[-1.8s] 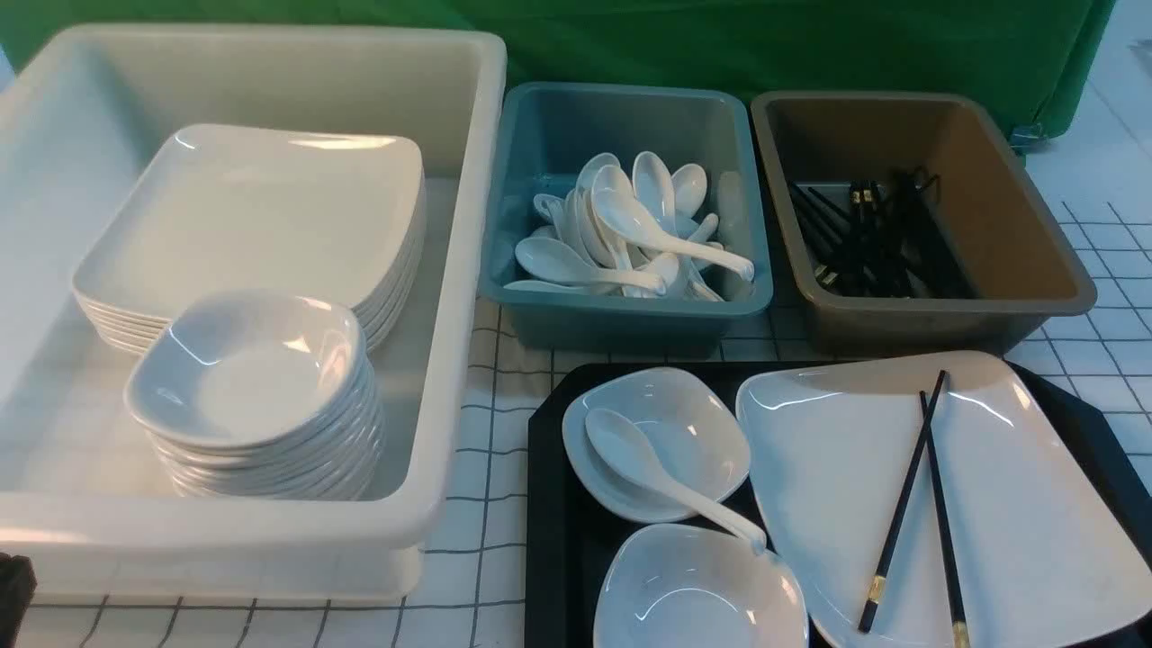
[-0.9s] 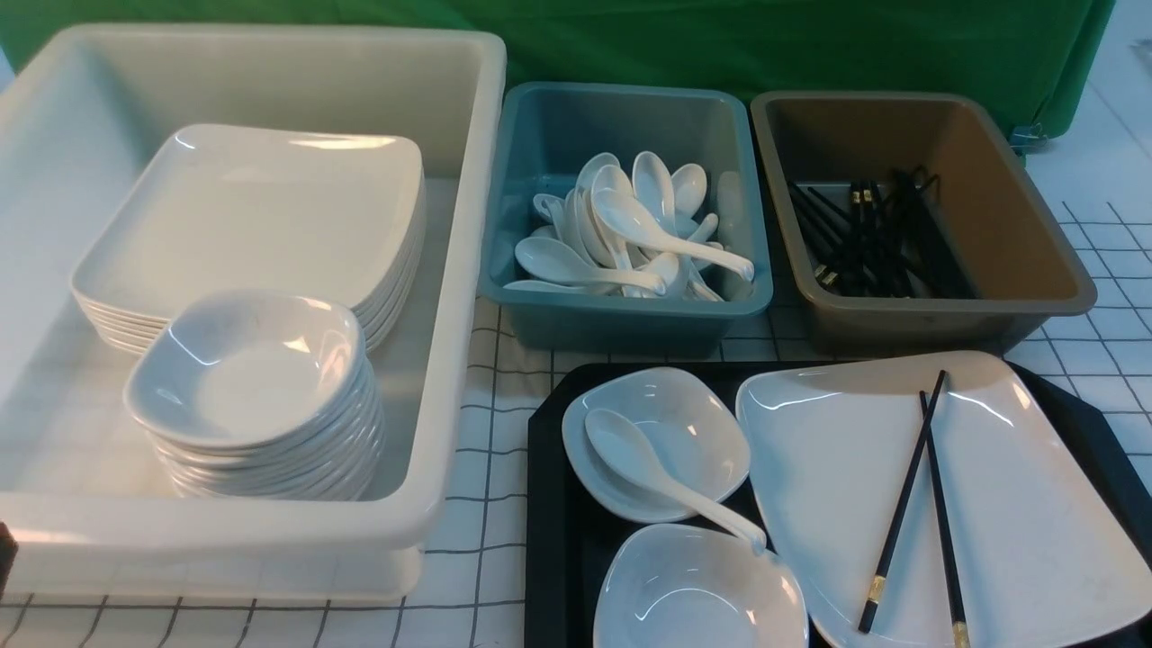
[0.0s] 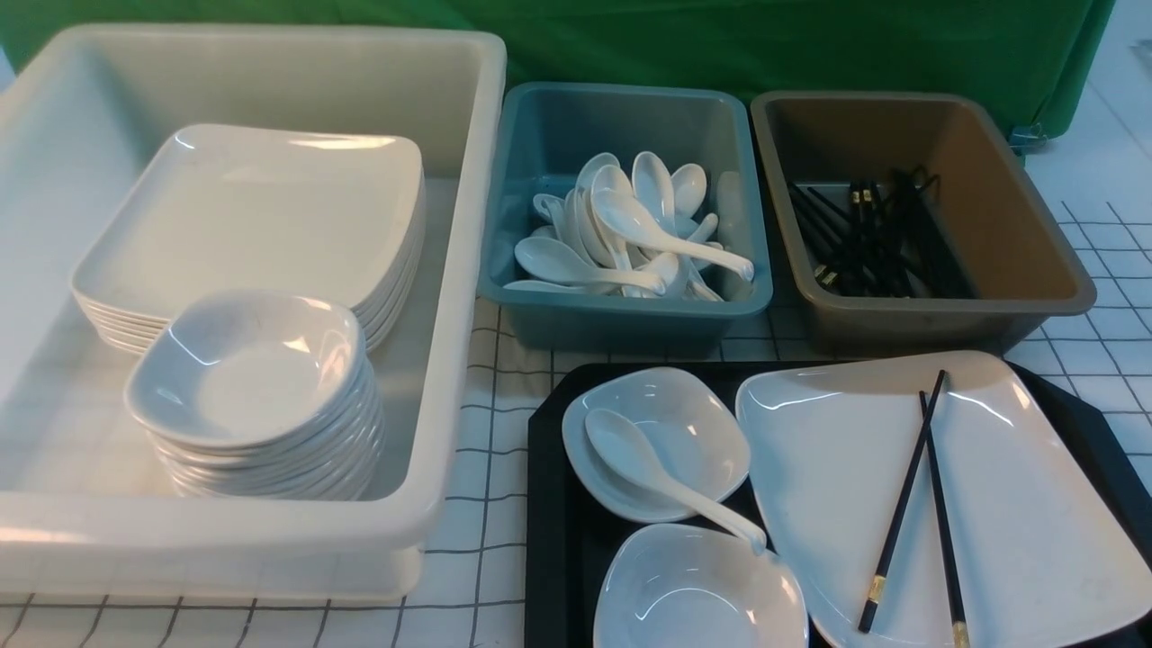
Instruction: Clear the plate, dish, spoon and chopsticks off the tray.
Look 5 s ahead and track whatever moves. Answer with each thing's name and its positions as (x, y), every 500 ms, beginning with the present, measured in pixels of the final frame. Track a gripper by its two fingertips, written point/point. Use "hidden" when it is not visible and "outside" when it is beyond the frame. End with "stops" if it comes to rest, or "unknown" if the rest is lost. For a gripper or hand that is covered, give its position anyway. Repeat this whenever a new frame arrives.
black chopstick with gold band: (904, 502) (904, 502) (904, 502) (904, 502) (908, 504) (912, 507) (925, 488) (971, 363) (1017, 237) (983, 219) (930, 226)
black chopstick with gold band: (943, 520) (943, 520) (943, 520) (943, 520) (943, 520) (940, 521) (936, 497) (973, 371) (1010, 245) (981, 227) (936, 236)
robot's left gripper: outside (178, 367)/(179, 367) (500, 464)/(500, 464) (703, 571)/(703, 571) (721, 522)/(721, 522) (725, 517)/(725, 517) (734, 507)/(734, 507) (808, 377)/(809, 377) (791, 208)/(792, 208) (731, 133)/(732, 133) (697, 362)/(697, 362)
robot's right gripper: outside outside (1061, 498)/(1068, 497) (925, 557)/(1032, 542) (891, 579)/(985, 576) (915, 594)/(961, 592) (938, 576)/(957, 575) (995, 532)/(1016, 530) (1012, 361)/(1033, 360) (956, 142)/(973, 143) (904, 175)/(931, 177)

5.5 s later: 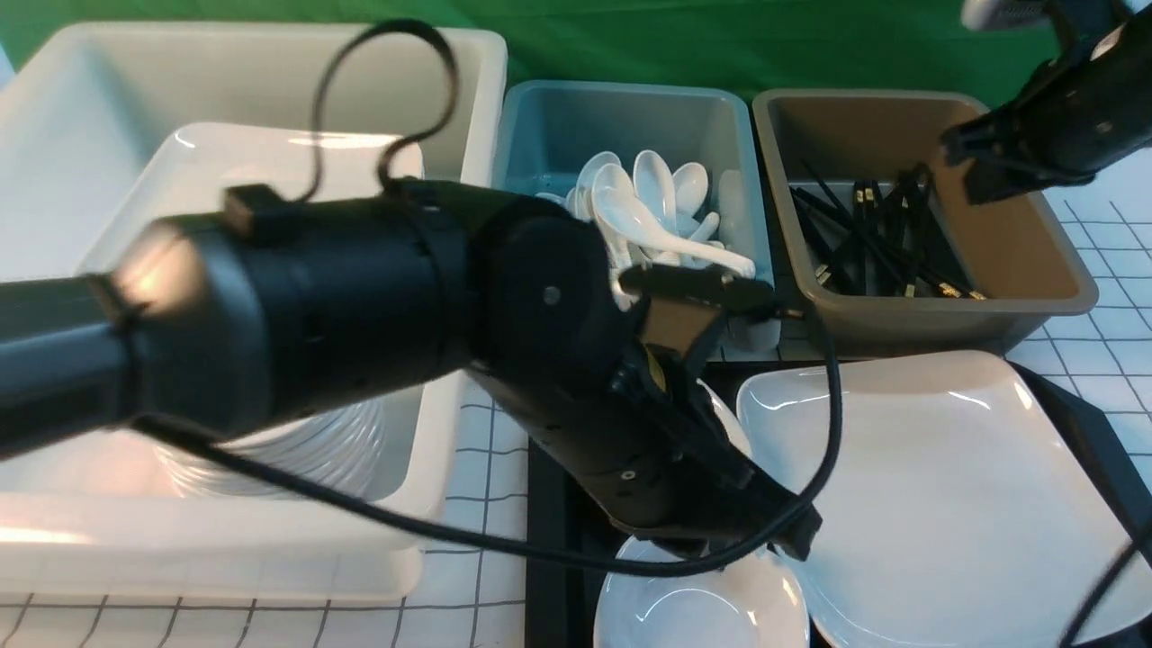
white soup spoon: hidden hidden hidden (663, 475) (664, 472) (665, 469) (665, 469) (664, 470) (651, 486) (645, 412) (698, 144)
robot's left gripper: (728, 559)/(729, 559) (736, 457)/(740, 463) (702, 484)/(723, 559) (726, 484)/(743, 557) (743, 528)/(744, 529) (742, 507)/(743, 510) (716, 479)/(725, 554) (730, 500)/(736, 546) (728, 521)/(729, 524) (744, 450)/(745, 453) (775, 96)/(777, 98)
robot's right gripper: (970, 229)/(984, 227) (1085, 337)/(1086, 336) (1083, 381)/(1084, 381) (1082, 378)/(1084, 378) (1081, 373)/(1083, 373) (1080, 372)/(1082, 371) (1079, 372)/(1082, 371) (1076, 371)/(1079, 370) (1045, 408)/(1048, 407) (1042, 408)/(1044, 407) (1037, 337)/(1039, 335)

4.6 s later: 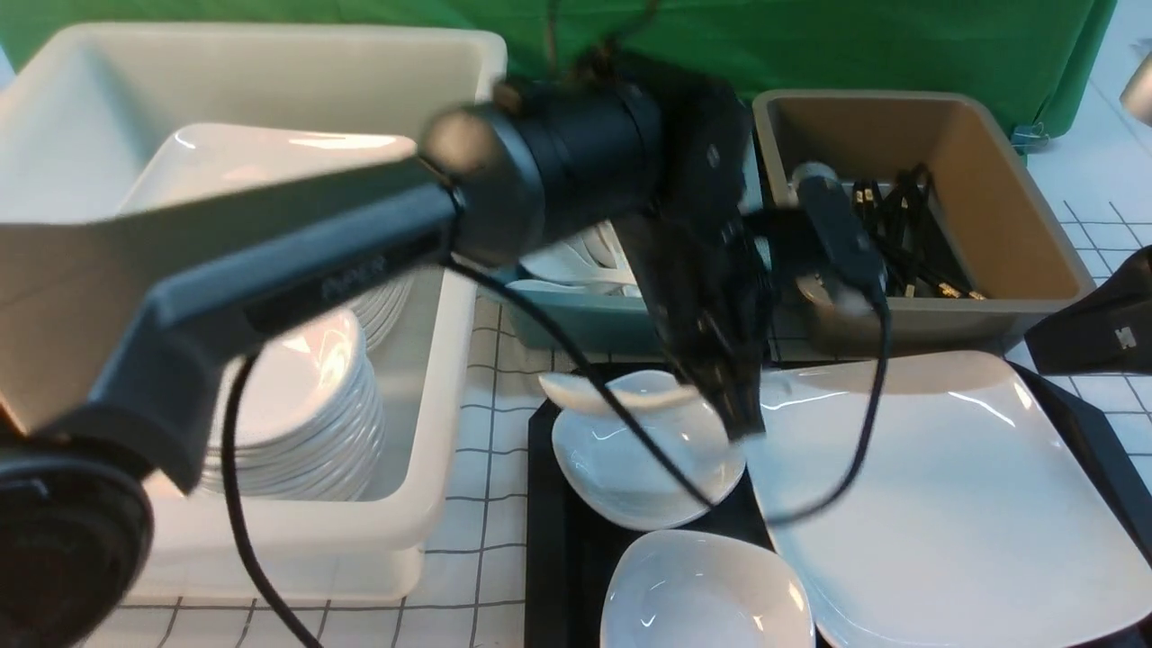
white soup spoon: (644, 392) (686, 157) (628, 218) (590, 256) (590, 256) hidden hidden hidden (590, 256) stops
small white dish: (706, 610) (706, 610) (706, 610) (706, 610) (706, 610) (705, 611) (703, 613) (603, 484) (438, 268) (356, 267) (295, 320)
robot's left gripper: (739, 403)/(740, 406) (762, 49)/(765, 50) (683, 116)/(711, 131) (701, 251)/(705, 253) (645, 533)/(678, 553) (608, 563)/(677, 603) (632, 597)/(653, 609) (668, 477)/(673, 479) (421, 196)/(427, 196) (125, 325)/(131, 324) (96, 263)/(175, 248)
robot's right gripper: (1042, 407)/(1045, 406) (1018, 295)/(1020, 293) (1031, 151)/(1034, 150) (1017, 199)/(1019, 198) (1016, 312)/(1018, 310) (1016, 337)/(1018, 335) (1017, 344)/(1018, 342) (1028, 384)/(1029, 381) (825, 471)/(825, 469) (691, 429)/(692, 427) (755, 384)/(755, 381)

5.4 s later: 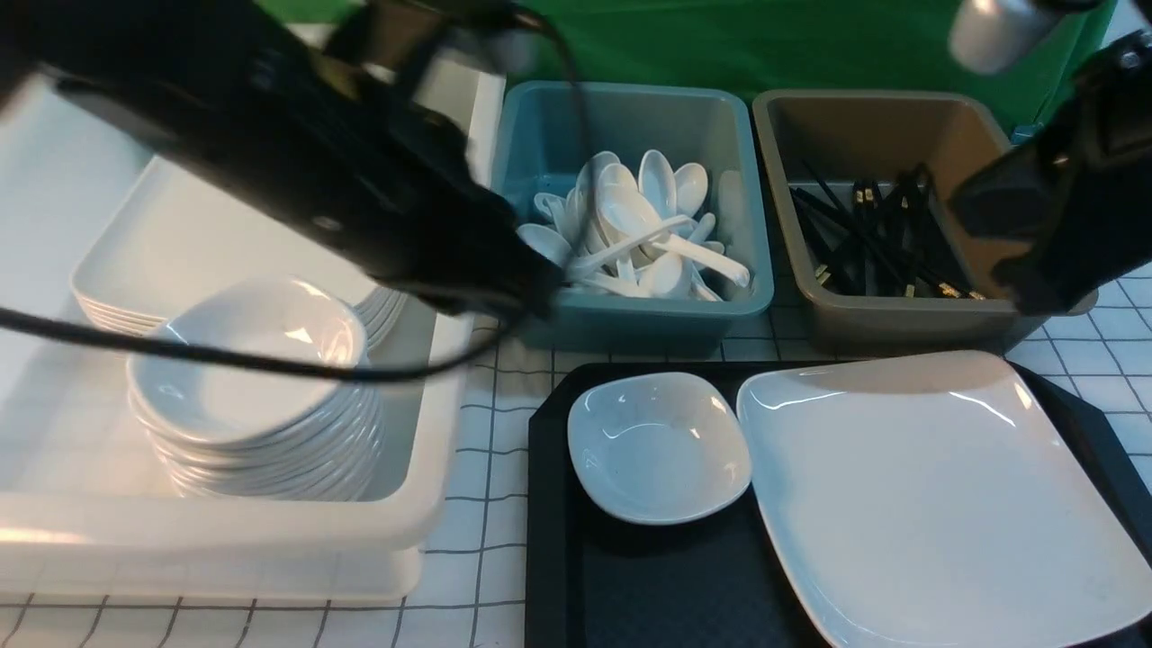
small white dish: (659, 448) (659, 448) (659, 448) (653, 331) (505, 247) (278, 283) (243, 360) (240, 355) (239, 353) hidden hidden
robot's left gripper: (513, 307)/(516, 308) (672, 503)/(710, 565) (659, 523)/(680, 570) (683, 492)/(686, 497) (531, 139)/(535, 142) (335, 304)/(338, 306) (303, 342)/(326, 356) (436, 226)/(503, 245) (777, 407)/(788, 410) (732, 408)/(807, 425) (757, 421)/(795, 428)
robot's right gripper: (980, 278)/(980, 278) (1059, 330)/(1059, 330) (1043, 366)/(1043, 366) (1032, 352)/(1032, 352) (939, 161)/(939, 160) (864, 205)/(864, 204) (864, 208)/(864, 208) (975, 267)/(975, 267) (1127, 307)/(1127, 307) stops

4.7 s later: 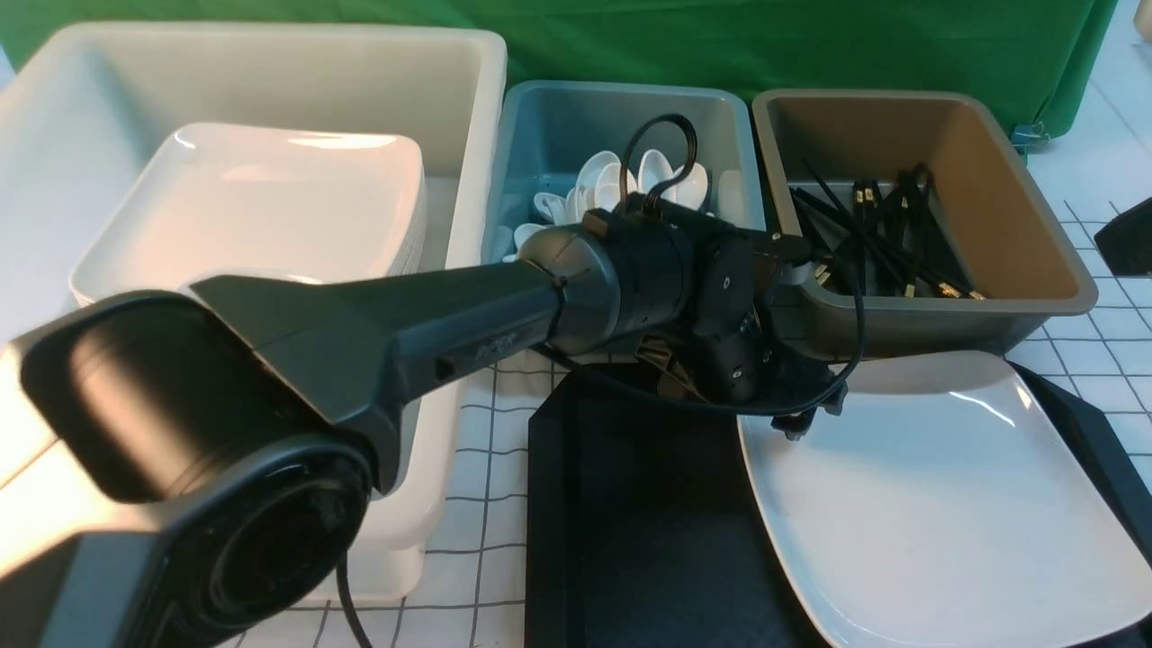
large white square plate: (936, 502) (939, 511) (912, 480) (866, 370) (693, 277) (438, 208) (184, 139) (245, 162) (250, 221) stops
robot's left gripper: (733, 421)/(806, 435) (763, 425)/(789, 429) (795, 343)/(801, 344) (784, 184)/(789, 185) outside outside outside/(3, 98) (75, 167)/(79, 163) (26, 255)/(75, 220) (132, 122)/(132, 122) (403, 232)/(403, 232)
robot's right gripper: (1131, 313)/(1131, 313) (1130, 311)/(1130, 311) outside outside (1105, 192)/(1105, 192) (788, 79)/(788, 79) (574, 129)/(574, 129) (563, 143)/(563, 143) (561, 142)/(563, 140) (636, 103)/(638, 102) outside

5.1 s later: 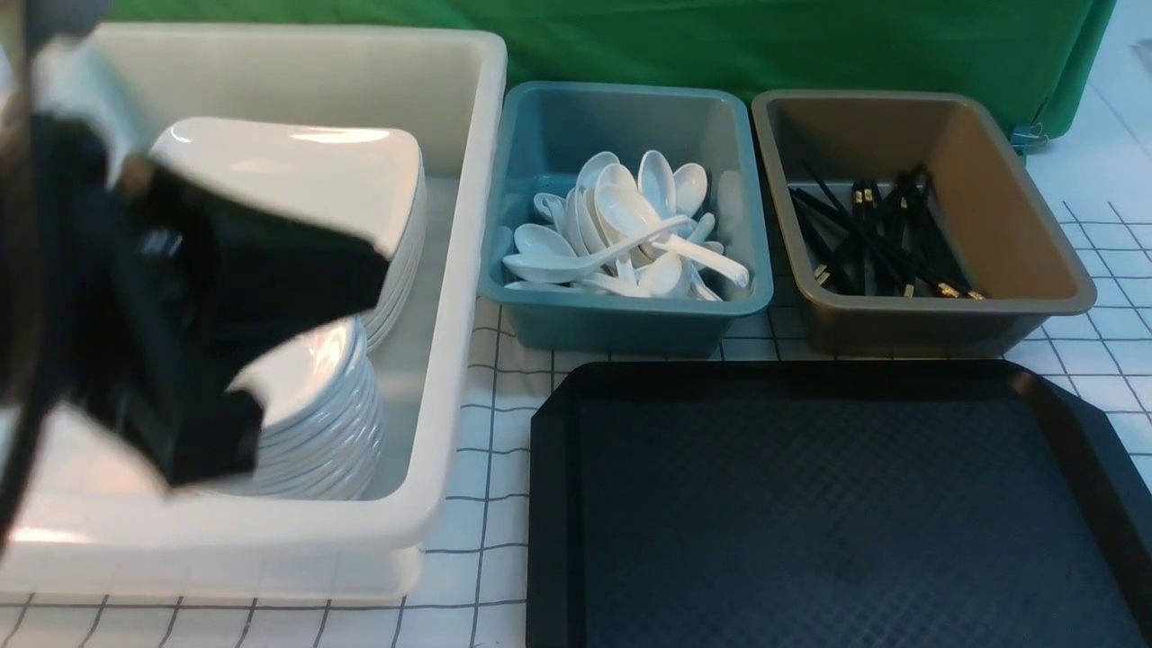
robot's left gripper: (379, 294)/(379, 294) (268, 445)/(268, 445) (253, 429)/(253, 429) (251, 429)/(252, 430) (58, 434)/(59, 434) (49, 574)/(51, 575) (53, 583)/(55, 583) stops

